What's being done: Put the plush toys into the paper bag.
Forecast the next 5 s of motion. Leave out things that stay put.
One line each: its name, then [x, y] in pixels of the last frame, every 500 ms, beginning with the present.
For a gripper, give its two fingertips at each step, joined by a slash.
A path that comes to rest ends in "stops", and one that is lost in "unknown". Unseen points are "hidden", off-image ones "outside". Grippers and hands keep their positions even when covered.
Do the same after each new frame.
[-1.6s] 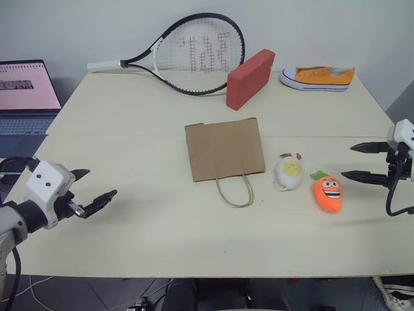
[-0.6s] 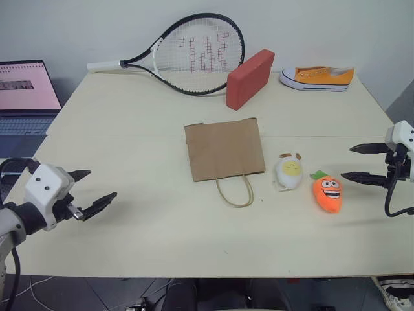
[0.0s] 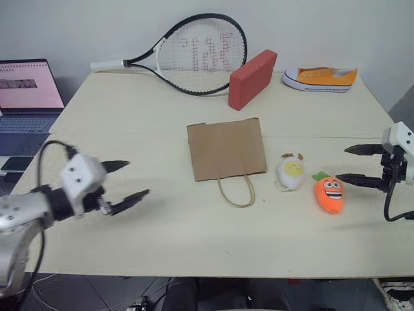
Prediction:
brown paper bag: [227, 150] [229, 150] [231, 150] [231, 150] [234, 151] [238, 152] [240, 153] [238, 152] [231, 145] [232, 150] [236, 149]
left gripper: [130, 162]/[149, 190] [187, 170]/[198, 199] [234, 176]/[238, 205] [244, 177]/[246, 198] [259, 189]/[261, 192] [263, 173]/[264, 176] [264, 157]/[264, 160] [253, 128]/[253, 131] [245, 78]/[246, 82] [250, 113]/[250, 116] [253, 131]/[254, 134]
right gripper: [344, 150]/[336, 176] [317, 171]/[310, 203] [295, 188]/[289, 224] [294, 189]/[286, 224] [294, 187]/[284, 218] [272, 174]/[261, 192] [251, 166]/[241, 172] [241, 171]/[236, 175] [241, 170]/[235, 173] [250, 166]/[240, 174] [279, 161]/[258, 179]

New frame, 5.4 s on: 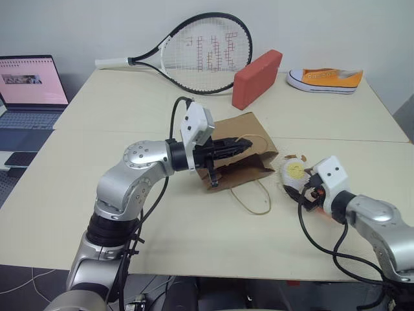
white and yellow egg plush toy: [294, 173] [294, 171] [281, 187] [248, 166] [243, 162] [241, 159] [240, 158] [240, 158] [240, 158] hidden hidden
orange carrot plush toy: [332, 196] [332, 196] [332, 196] [332, 196] [332, 196] [332, 196] [332, 196] [332, 196] [314, 190] [267, 176] [233, 165]
left gripper: [252, 142]/[252, 144] [249, 139]/[249, 141] [248, 136]/[248, 139] [249, 139]/[249, 141] [252, 136]/[252, 139] [253, 133]/[253, 136] [256, 130]/[256, 132] [259, 133]/[259, 136] [256, 133]/[256, 136] [258, 133]/[258, 135] [259, 132]/[259, 135]
right gripper: [304, 170]/[283, 186] [301, 172]/[296, 178] [294, 185]/[289, 197] [255, 165]/[250, 170] [253, 158]/[244, 169] [255, 153]/[240, 171] [327, 168]/[305, 190] [347, 196]/[327, 205] [321, 189]/[314, 193] [273, 173]/[267, 178] [237, 159]/[230, 166]

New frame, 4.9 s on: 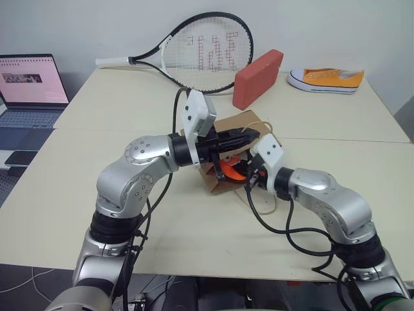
brown paper bag: [233, 150] [233, 150] [233, 150] [233, 150] [233, 150] [233, 150] [236, 145] [248, 142] [254, 146] [256, 149] [256, 149]
white and yellow egg plush toy: hidden hidden hidden [237, 160] [237, 160] [237, 160] [240, 154] [252, 148] hidden hidden hidden
orange carrot plush toy: [234, 165] [228, 163] [225, 163] [224, 167] [223, 167] [223, 167] [223, 159] [232, 150] [237, 152] stops
left gripper: [259, 132]/[259, 135] [260, 131]/[260, 134] [259, 132]/[259, 134] [258, 133]/[258, 135] [257, 133]/[257, 136] [255, 131]/[255, 134] [250, 118]/[250, 121] [253, 91]/[253, 94] [256, 90]/[260, 99] [250, 95]/[259, 115] [202, 91]/[219, 117]
right gripper: [237, 161]/[232, 167] [236, 154]/[222, 164] [239, 154]/[223, 168] [256, 154]/[234, 179] [281, 176]/[265, 198] [275, 182]/[267, 192] [280, 171]/[277, 174] [302, 141]/[299, 144] [309, 131]/[301, 136] [319, 120]/[303, 131] [342, 116]/[323, 142]

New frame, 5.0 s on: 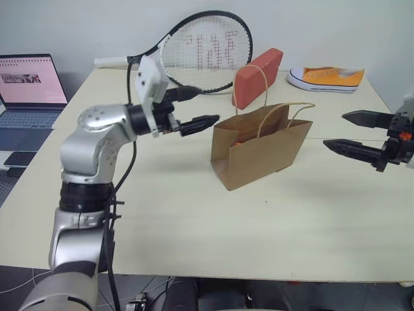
brown paper bag: [256, 149] [258, 148] [258, 148] [258, 148] [259, 148] [260, 148] [264, 155] [268, 167] stops
left gripper: [202, 91]/[219, 117] [215, 127]/[234, 152] [215, 128]/[236, 149] [215, 126]/[235, 146] [222, 131]/[234, 142] [230, 137]/[234, 139] [234, 144]/[237, 147] [238, 143]/[241, 145] [232, 148]/[235, 151] [221, 149]/[225, 156] [205, 149]/[210, 164]
right gripper: [342, 116]/[323, 142] [314, 141]/[302, 174] [295, 147]/[285, 184] [287, 144]/[276, 182] [286, 144]/[274, 181] [287, 144]/[274, 181] [328, 142]/[310, 179] [354, 148]/[336, 185] [348, 153]/[332, 189] [346, 151]/[330, 187] [346, 149]/[330, 184]

